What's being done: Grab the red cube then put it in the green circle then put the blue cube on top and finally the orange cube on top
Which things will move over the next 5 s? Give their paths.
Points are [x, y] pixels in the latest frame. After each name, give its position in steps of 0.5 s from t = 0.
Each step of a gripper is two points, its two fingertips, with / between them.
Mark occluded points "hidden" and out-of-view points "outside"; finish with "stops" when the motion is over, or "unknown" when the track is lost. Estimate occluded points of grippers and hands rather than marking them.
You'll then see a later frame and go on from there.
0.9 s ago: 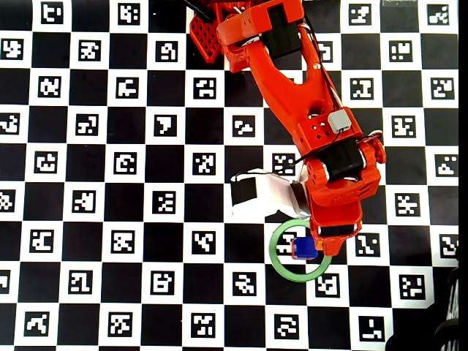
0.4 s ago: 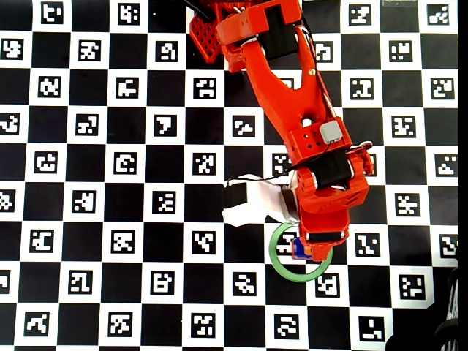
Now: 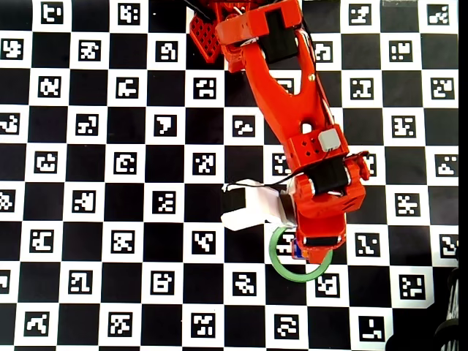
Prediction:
red robot gripper: [314, 261]/[312, 235] [309, 263]/[308, 236] [306, 280]/[306, 236] [304, 280]/[306, 233] [310, 269]/[307, 223] [297, 220]/[285, 188] [267, 161]/[254, 150] [247, 135]/[241, 135] [243, 132]/[238, 132] [239, 129]/[234, 128] [237, 127]/[233, 126]

